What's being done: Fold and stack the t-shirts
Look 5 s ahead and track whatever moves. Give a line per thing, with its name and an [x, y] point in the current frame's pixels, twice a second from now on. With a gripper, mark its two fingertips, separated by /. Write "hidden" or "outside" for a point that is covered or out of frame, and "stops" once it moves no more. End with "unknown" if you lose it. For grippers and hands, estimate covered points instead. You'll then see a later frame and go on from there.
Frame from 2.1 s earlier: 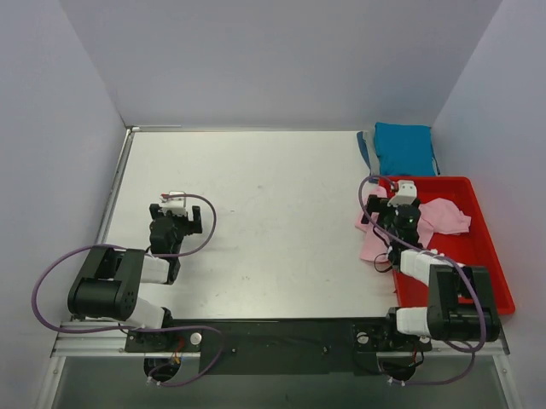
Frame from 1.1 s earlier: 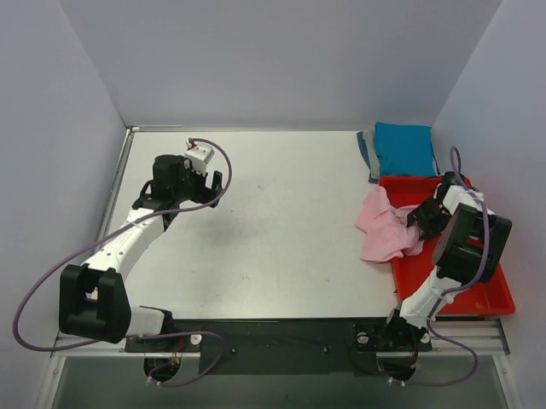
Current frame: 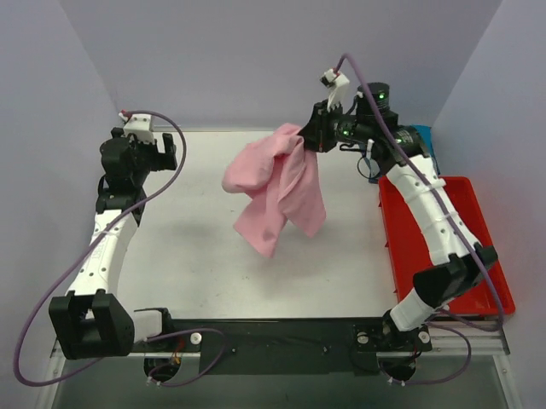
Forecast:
pink t-shirt: [276, 185] [305, 215] [305, 215] [294, 219] [275, 227] [275, 227] [275, 226] [277, 223] [295, 205] [290, 201] [266, 221]
robot's left gripper: [142, 142]/[174, 145] [156, 161]/[186, 167] [164, 174]/[192, 180] [154, 186]/[184, 191] [176, 196]/[194, 203] [240, 250]/[246, 266] [239, 255]/[243, 265] [244, 258]/[244, 258] [221, 169]/[221, 169] [176, 147]/[176, 147] [170, 147]/[170, 147]
robot's right gripper: [294, 139]/[295, 138] [324, 187]/[341, 185] [284, 263]/[295, 249] [279, 249]/[279, 249] [266, 241]/[278, 233] [311, 251]/[327, 251] [310, 250]/[310, 250] [314, 241]/[314, 241] [373, 172]/[373, 172] [373, 190]/[373, 190] [357, 203]/[357, 203]

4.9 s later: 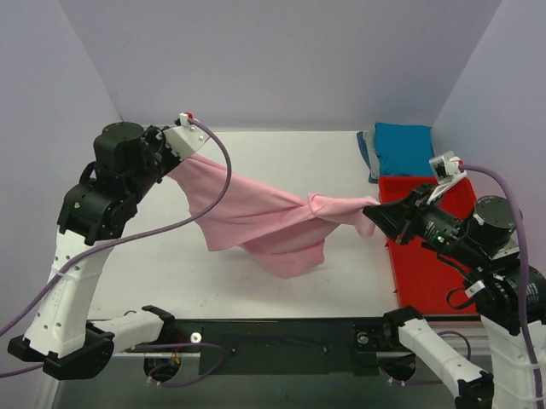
pink t-shirt: [266, 216] [265, 245] [261, 247] [261, 247] [263, 225] [266, 197] [263, 189] [248, 218] [254, 225] stops
robot's left gripper: [164, 143]/[164, 143] [204, 201]/[212, 217] [214, 276]/[215, 294] [222, 275]/[223, 291] [209, 239]/[209, 239] [162, 108]/[162, 108] [151, 116]/[151, 116] [172, 116]/[172, 116] [177, 139]/[189, 164] [167, 252]/[168, 278] [171, 268]/[171, 273]
robot's right gripper: [364, 205]/[364, 205] [317, 233]/[317, 233] [320, 235]/[320, 235] [323, 233]/[323, 233] [334, 211]/[334, 211] [367, 154]/[367, 154] [381, 167]/[381, 167] [316, 122]/[318, 122] [312, 194]/[333, 194] [331, 275]/[350, 275] [337, 273]/[337, 273]

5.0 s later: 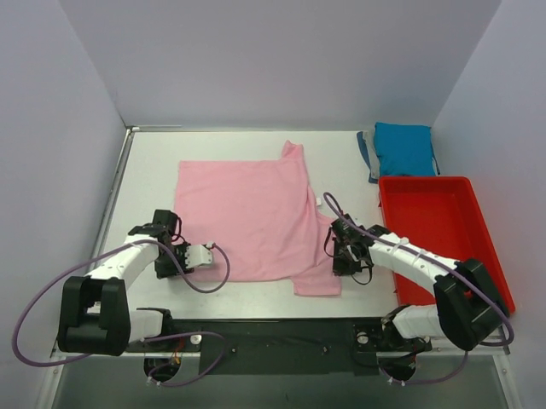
pink t-shirt: [254, 225] [271, 193] [274, 185] [263, 139] [279, 113] [271, 193] [259, 250] [258, 246] stops
robot's left gripper: [171, 267]/[171, 277] [155, 181]/[155, 181] [124, 130]/[124, 130] [153, 57]/[153, 57] [147, 75]/[147, 75] [161, 228]/[161, 228] [157, 274]/[157, 274] [152, 282]/[152, 282] [150, 286]/[151, 287] [143, 238]/[155, 251] [202, 282]/[202, 282]
robot's right gripper: [337, 274]/[337, 274] [359, 210]/[359, 210] [387, 160]/[387, 160] [374, 72]/[374, 72] [385, 94]/[385, 94] [348, 257]/[348, 257] [340, 282]/[340, 282] [329, 254]/[329, 254] [329, 252]/[329, 252] [327, 234]/[335, 234] [324, 266]/[324, 266]

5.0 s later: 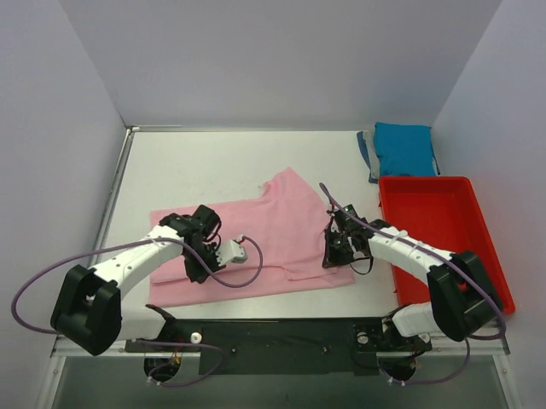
pink t-shirt: [258, 245] [256, 240] [258, 237] [258, 237] [259, 241] [259, 244] [259, 245] [259, 245] [258, 248] [257, 260] [256, 261]
robot's left gripper: [202, 282]/[202, 282] [199, 275]/[199, 275] [171, 241]/[171, 241] [166, 259]/[170, 266] [166, 278]/[168, 285] [168, 206]/[176, 217] [161, 188]/[179, 195] [170, 194]/[181, 198] [175, 201]/[175, 201] [168, 220]/[168, 220] [164, 227]/[164, 227]
robot's right gripper: [324, 266]/[324, 266] [323, 268]/[323, 268] [328, 259]/[328, 259] [343, 263]/[358, 268] [353, 286]/[353, 286] [338, 206]/[359, 209] [317, 187]/[331, 186] [318, 190]/[320, 190] [326, 198]/[326, 198] [330, 239]/[330, 239] [328, 253]/[328, 253]

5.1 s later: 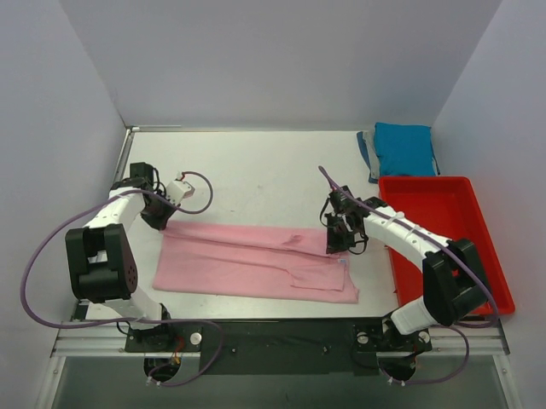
pink t-shirt: [256, 262] [256, 262] [256, 264] [256, 265] [257, 266] [257, 266] [257, 266] [258, 262] [259, 249] [257, 237] [261, 238]
robot's left gripper: [164, 227]/[164, 227] [161, 228]/[161, 228] [171, 219]/[172, 220] [193, 250]/[193, 250] [198, 226]/[201, 232] [193, 206]/[198, 210] [183, 209]/[188, 213] [169, 216]/[173, 219] [170, 227]/[173, 229] [174, 241]/[176, 243] [192, 271]/[194, 274]
robot's right gripper: [328, 252]/[328, 252] [327, 258]/[327, 258] [324, 264]/[324, 264] [326, 266]/[326, 266] [333, 243]/[333, 243] [293, 251]/[293, 251] [288, 244]/[288, 244] [337, 248]/[337, 248] [320, 190]/[320, 190] [340, 198]/[340, 198] [335, 193]/[335, 193]

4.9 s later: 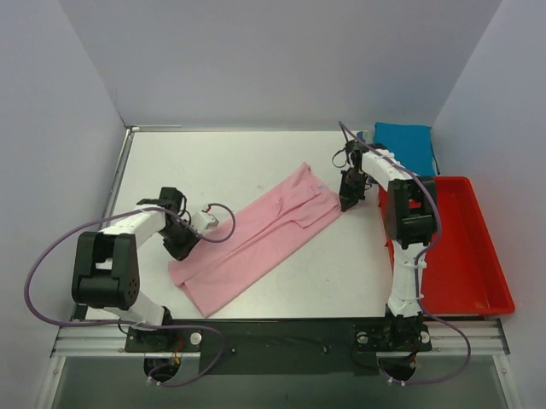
pink t-shirt: [255, 239] [270, 236] [271, 234] [273, 226] [275, 223] [276, 222] [276, 222] [279, 227] [282, 217] [284, 207] [285, 200]
robot's left gripper: [184, 259]/[186, 262] [205, 284]/[207, 290] [211, 275]/[207, 300] [222, 273]/[220, 297] [229, 277]/[219, 300] [232, 283]/[225, 295] [228, 287]/[228, 287] [231, 291]/[231, 291] [242, 250]/[242, 250] [255, 215]/[255, 215] [255, 202]/[255, 202]
robot's right gripper: [342, 211]/[342, 211] [325, 172]/[328, 173] [322, 174]/[326, 176] [317, 150]/[320, 154] [305, 183]/[316, 179] [298, 308]/[294, 291] [285, 297]/[284, 297] [295, 302]/[295, 302] [299, 260]/[299, 260] [310, 227]/[310, 227] [310, 209]/[310, 209]

